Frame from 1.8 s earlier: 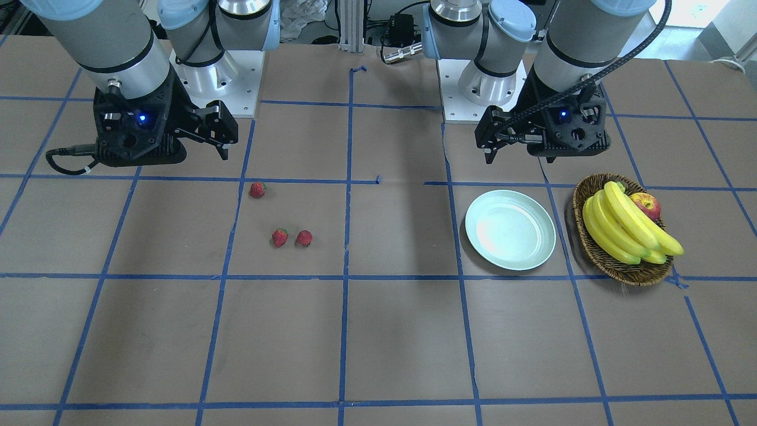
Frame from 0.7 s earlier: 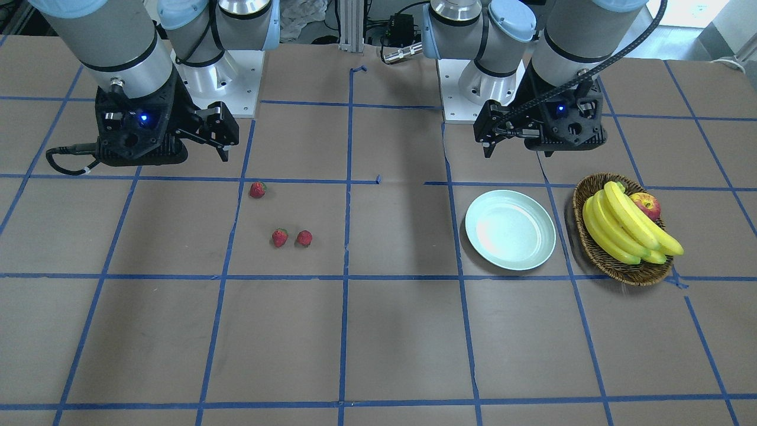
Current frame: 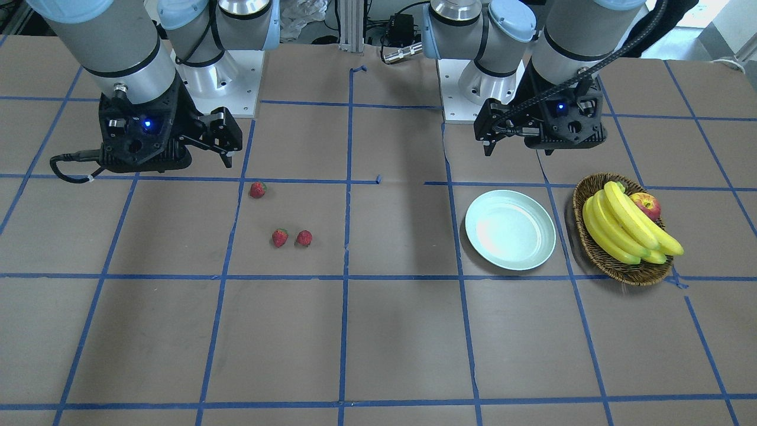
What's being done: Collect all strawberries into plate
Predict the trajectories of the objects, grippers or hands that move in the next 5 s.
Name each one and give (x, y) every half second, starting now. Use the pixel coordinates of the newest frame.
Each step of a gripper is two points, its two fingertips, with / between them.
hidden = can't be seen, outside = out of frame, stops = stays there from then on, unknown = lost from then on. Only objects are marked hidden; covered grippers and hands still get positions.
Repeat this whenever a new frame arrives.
robot's right gripper: (227, 163)/(166, 168) (236, 171)/(177, 175) (253, 189)/(198, 195) (287, 205)/(240, 212) (315, 211)/(272, 220) (321, 222)/(282, 231) (320, 228)/(287, 235) (324, 227)/(291, 235) (325, 228)/(293, 236) (322, 230)/(294, 238) (312, 235)/(298, 238)

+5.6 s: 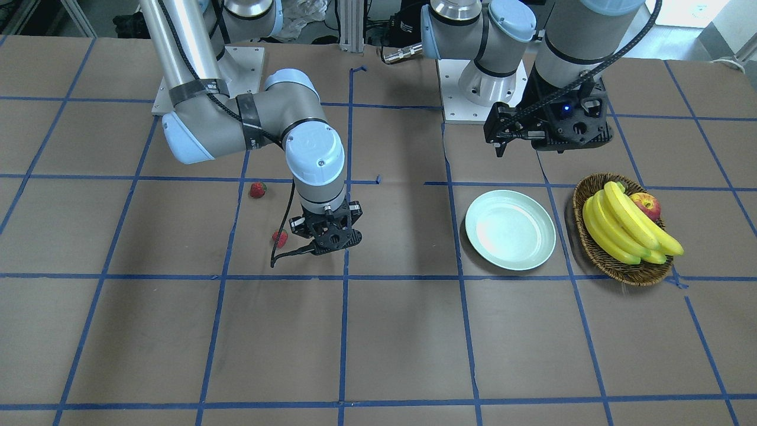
robot's right gripper: (335, 234)/(321, 238) (365, 222)/(352, 226) (374, 216)/(361, 220) (378, 212)/(365, 218) (387, 205)/(350, 218) (336, 214)/(294, 223) (291, 231)/(246, 238) (303, 227)/(261, 234) (303, 228)/(264, 233) (296, 227)/(266, 231) (282, 231)/(270, 233)

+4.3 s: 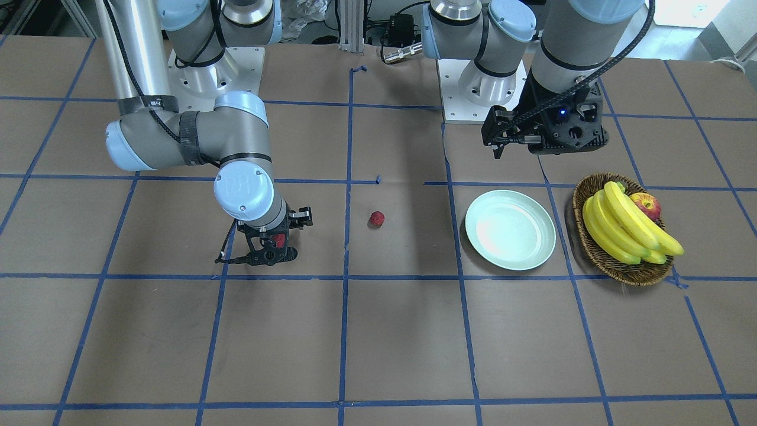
red strawberry: (279, 238) (276, 240) (274, 241) hidden hidden hidden hidden hidden hidden (365, 253) (365, 253)
robot's right gripper: (301, 226)/(266, 230) (283, 231)/(271, 232) (284, 238)/(272, 239) (327, 241)/(315, 243) (366, 245)/(355, 247) (377, 240)/(364, 243) (384, 235)/(351, 243) (339, 213)/(296, 221) (298, 204)/(255, 192) (267, 212)/(235, 185) (265, 216)/(239, 188)

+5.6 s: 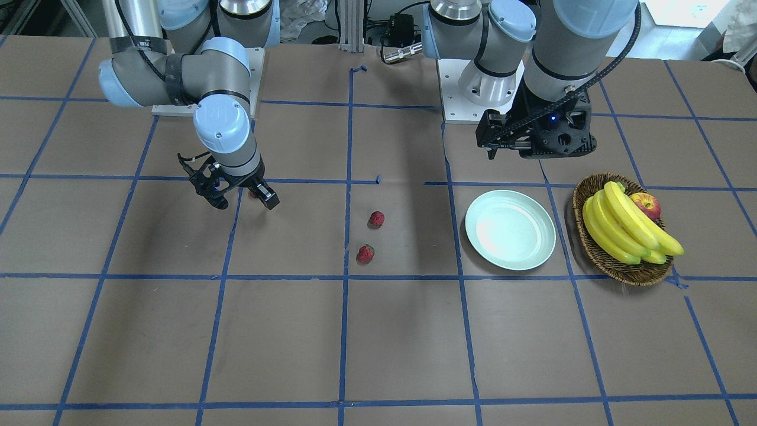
red strawberry: (257, 189) (256, 195) (255, 200) (274, 212) (314, 233) (344, 239) (372, 243) (391, 245) stops
robot's right gripper: (268, 204)/(243, 178) (266, 201)/(247, 181) (262, 198)/(253, 189) (264, 212)/(255, 203) (310, 232)/(298, 224) (371, 247)/(357, 241) (399, 242)/(385, 238) (400, 243)/(387, 239) (403, 242)/(381, 235) (409, 233)/(367, 222) (337, 209)/(287, 202)

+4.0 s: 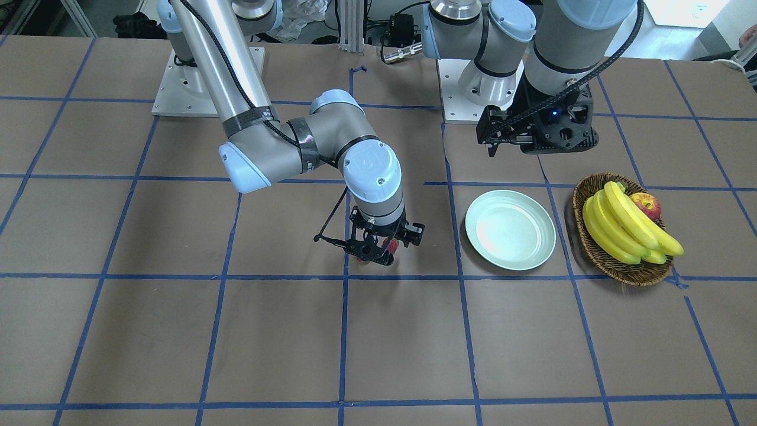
robot's left gripper: (546, 149)/(493, 153) (544, 149)/(491, 153) (536, 152)/(483, 154) (506, 159)/(453, 157) (488, 182)/(436, 182) (468, 203)/(418, 204) (443, 223)/(397, 221) (431, 236)/(388, 228) (417, 245)/(377, 235) stops
robot's right gripper: (404, 242)/(380, 235) (407, 231)/(364, 220) (326, 207)/(275, 200) (237, 179)/(178, 169) (223, 135)/(162, 126) (251, 105)/(194, 104) (254, 104)/(198, 107) (254, 110)/(199, 113) (254, 113)/(201, 116) (254, 119)/(202, 121) (256, 126)/(205, 128)

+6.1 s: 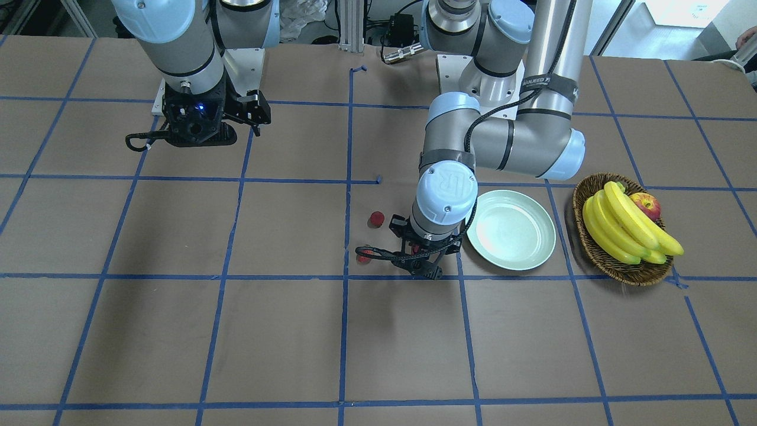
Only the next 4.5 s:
red strawberry: (415, 248) hidden hidden hidden hidden hidden (512, 213) stops
robot's left gripper: (428, 246)/(413, 241) (503, 233)/(488, 227) (530, 222)/(516, 216) (535, 225)/(511, 215) (527, 240)/(486, 223) (474, 256)/(433, 239) (416, 262)/(381, 237) (396, 271)/(365, 247) (387, 272)/(358, 248) (377, 266)/(356, 249)
robot's right gripper: (256, 132)/(205, 135) (256, 133)/(204, 136) (256, 133)/(204, 136) (257, 134)/(205, 136) (257, 138)/(206, 140) (257, 142)/(206, 144) (251, 141)/(200, 144) (240, 141)/(187, 142) stops

